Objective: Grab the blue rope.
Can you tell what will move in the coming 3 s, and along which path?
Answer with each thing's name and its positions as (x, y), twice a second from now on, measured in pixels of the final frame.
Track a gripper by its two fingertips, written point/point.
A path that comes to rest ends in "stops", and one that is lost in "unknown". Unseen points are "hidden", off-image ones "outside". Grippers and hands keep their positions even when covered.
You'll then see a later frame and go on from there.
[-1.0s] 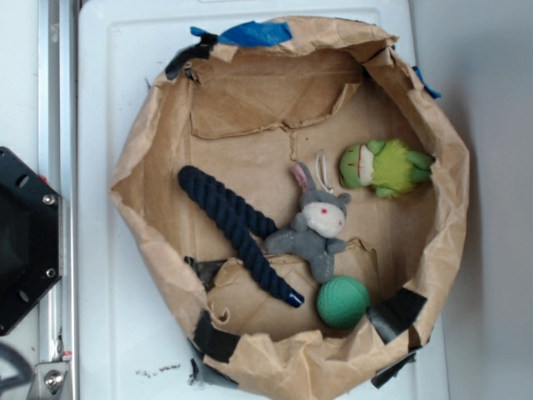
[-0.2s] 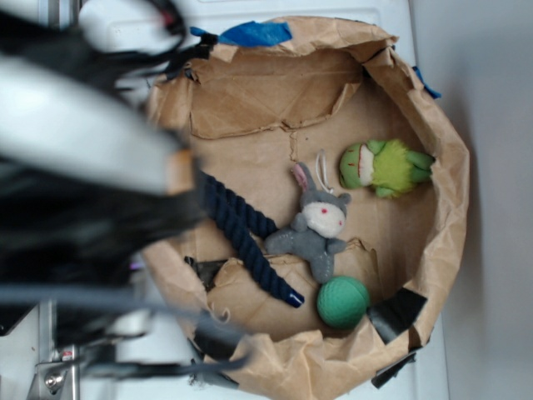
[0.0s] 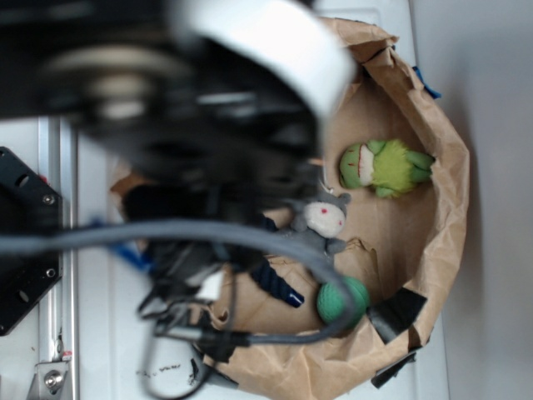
dark blue rope: (239, 231) (239, 231) (239, 231) (246, 231) (256, 228) (271, 217) (293, 198)
gray plush bunny: (313, 229) (313, 229) (313, 229) (315, 228) (321, 225) (337, 223) (356, 220)
green ball: (343, 302) (343, 302) (343, 302) (344, 300) (348, 297) (342, 300) (331, 305)
robot's right gripper: (234, 150)/(209, 266) (274, 130)/(214, 209) (265, 141)/(213, 204) (273, 182)/(228, 233) (276, 197)/(244, 234) (270, 200)/(242, 233) (293, 170)/(275, 219)

